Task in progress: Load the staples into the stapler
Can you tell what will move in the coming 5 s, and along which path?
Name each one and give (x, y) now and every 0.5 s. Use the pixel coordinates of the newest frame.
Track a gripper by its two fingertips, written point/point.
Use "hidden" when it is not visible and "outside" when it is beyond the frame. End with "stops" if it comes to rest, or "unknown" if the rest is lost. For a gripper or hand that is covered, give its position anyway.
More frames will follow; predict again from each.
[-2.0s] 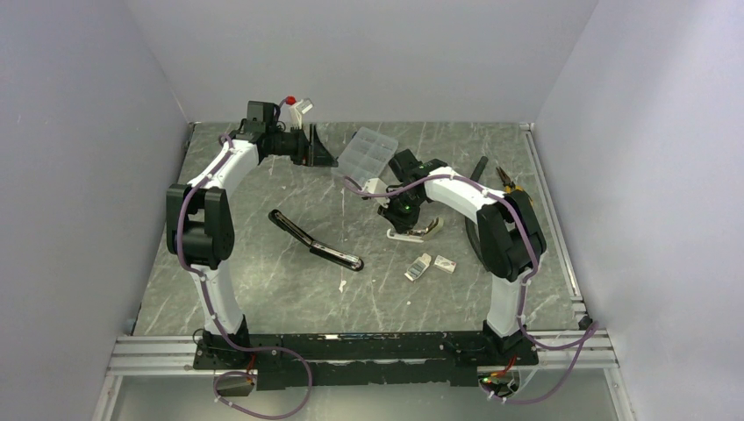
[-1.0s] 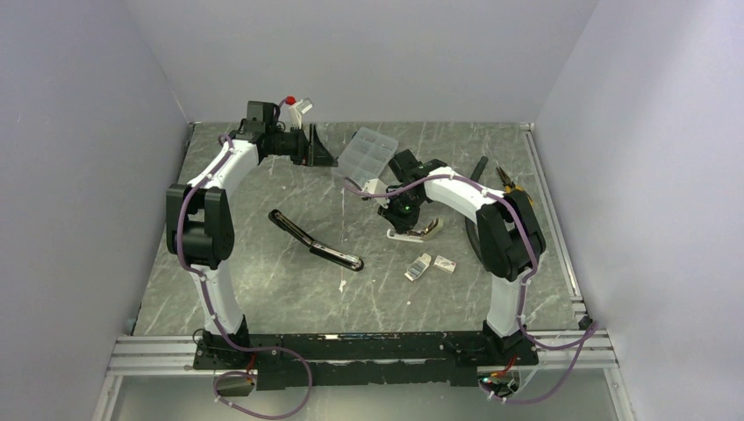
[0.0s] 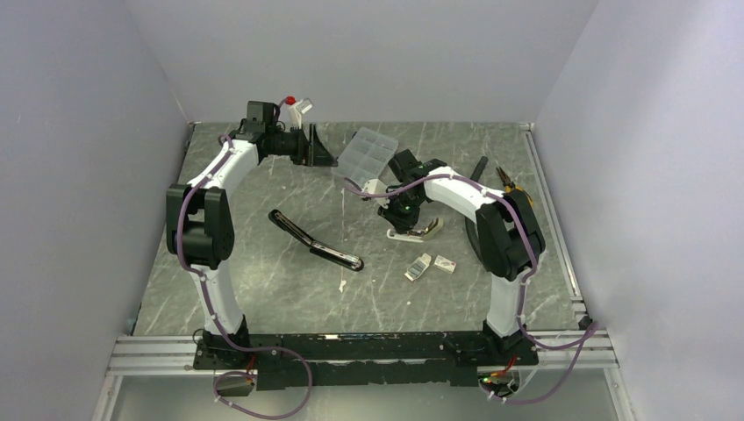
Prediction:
robot's left gripper: (327, 162)/(338, 163) (326, 162)/(337, 163) (326, 162)/(337, 163) (306, 156)/(320, 155) (304, 155)/(318, 154) (304, 155)/(318, 154) (305, 153)/(318, 153) (306, 154)/(319, 154) (306, 154)/(319, 153) (306, 154)/(319, 153) (295, 150)/(313, 150)

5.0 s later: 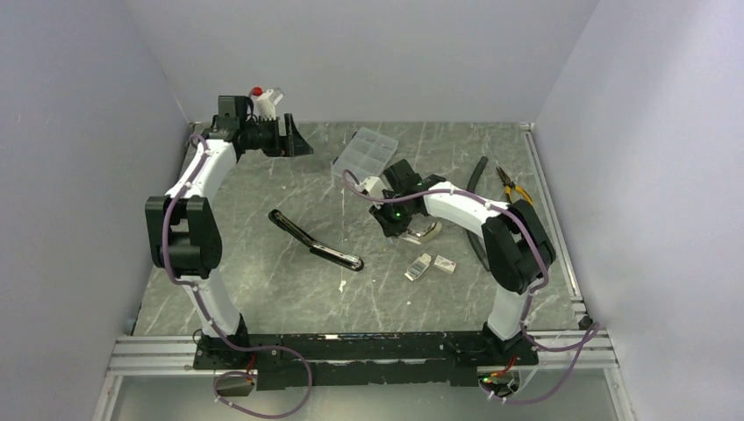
robot's left gripper: (296, 150)/(313, 150) (294, 151)/(312, 151) (294, 151)/(312, 152) (294, 152)/(312, 152) (294, 152)/(312, 152) (294, 152)/(312, 152) (293, 152)/(312, 152) (270, 140)/(288, 136) (333, 144)/(341, 143) (373, 152)/(377, 153) (380, 152)/(381, 154)
robot's right gripper: (386, 235)/(387, 233) (384, 243)/(386, 240) (385, 242)/(387, 239) (387, 240)/(389, 237) (387, 236)/(390, 232) (388, 235)/(390, 233) (389, 237)/(390, 236) (380, 225)/(380, 225) (380, 171)/(380, 171) (384, 168)/(384, 168) (388, 163)/(388, 163)

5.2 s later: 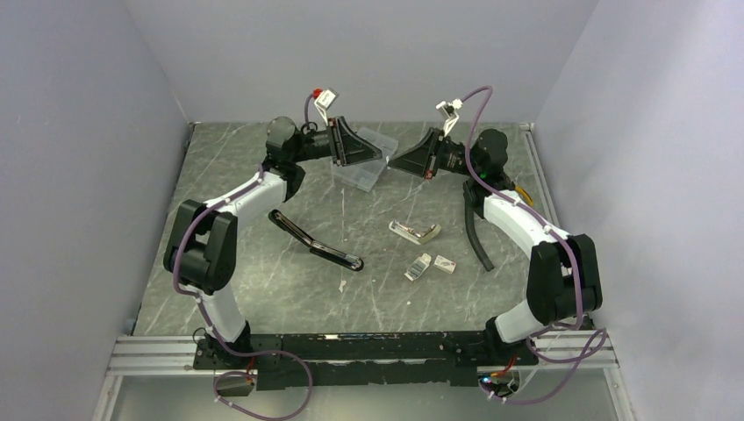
robot's left gripper: (381, 152)/(382, 154) (387, 154)/(387, 156) (390, 154)/(390, 155) (390, 154)/(390, 155) (386, 168)/(387, 169) (400, 203)/(400, 206) (397, 237)/(395, 240) (402, 227)/(400, 229) (403, 225)/(401, 228) (403, 230)/(401, 232) (408, 225)/(406, 227)
robot's right gripper: (388, 162)/(388, 162) (389, 160)/(389, 160) (389, 161)/(389, 161) (389, 161)/(389, 161) (404, 168)/(406, 164) (441, 183)/(444, 177) (451, 198)/(454, 193) (450, 205)/(452, 200) stops

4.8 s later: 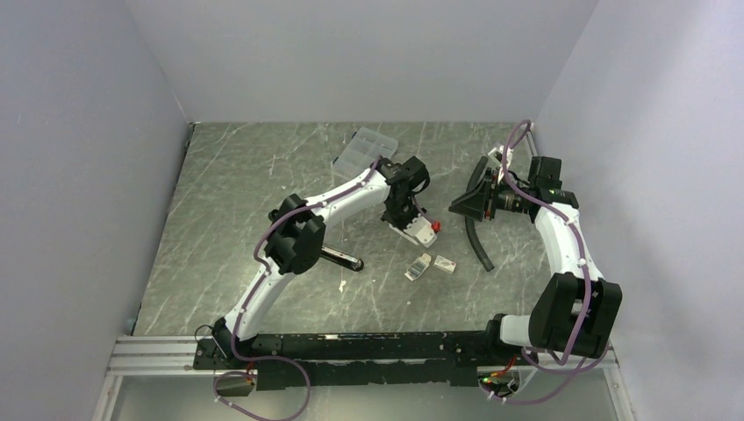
robot's left gripper: (404, 228)/(402, 231) (409, 222)/(406, 225) (408, 214)/(406, 217) (408, 210)/(406, 213) (406, 219)/(405, 222) stops

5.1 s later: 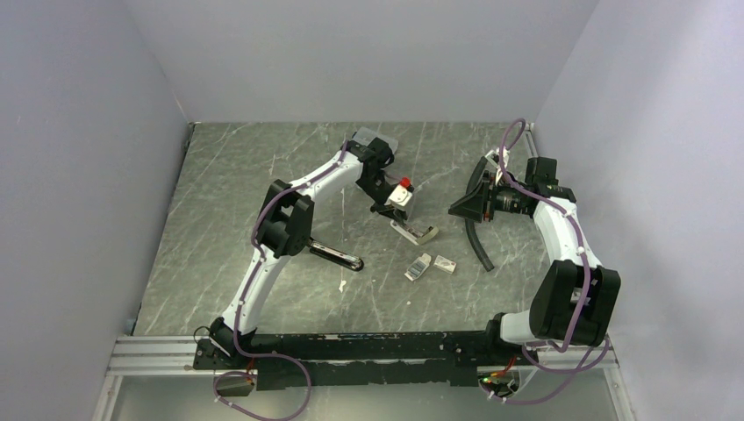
robot's right gripper: (449, 209)/(451, 206) (449, 209)/(451, 206) (449, 209)/(451, 206) (449, 209)/(451, 206) (449, 210)/(451, 206) (449, 209)/(451, 206) (450, 213)/(453, 209) (447, 228)/(451, 223) (434, 243)/(437, 238) (426, 237)/(428, 233) (436, 224)/(441, 218)

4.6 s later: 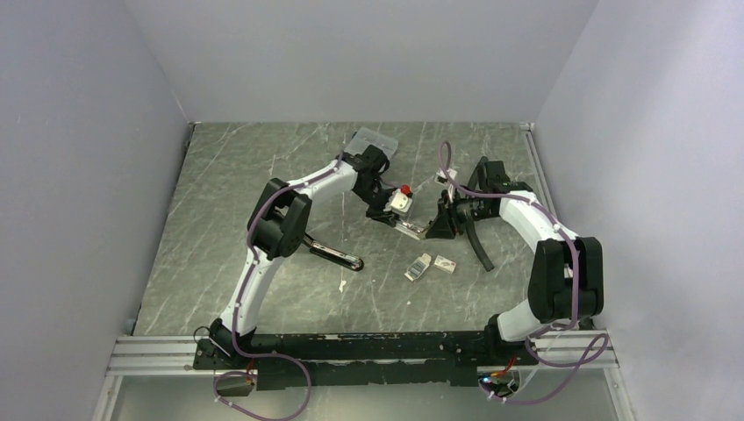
robot's left gripper: (398, 221)/(395, 227) (397, 222)/(396, 227) (399, 224)/(399, 228) (400, 224)/(401, 228) (400, 224)/(402, 228) (397, 222)/(401, 232) (385, 213)/(394, 239) (353, 188)/(367, 209) (346, 191)/(361, 211) stops
robot's right gripper: (426, 235)/(428, 231) (438, 219)/(445, 213) (439, 213)/(449, 208) (435, 208)/(443, 204) (429, 210)/(437, 206) (434, 208)/(442, 204) (434, 212)/(441, 207) (408, 210)/(414, 204) (398, 218)/(404, 211) (397, 221)/(401, 216) (396, 220)/(398, 217)

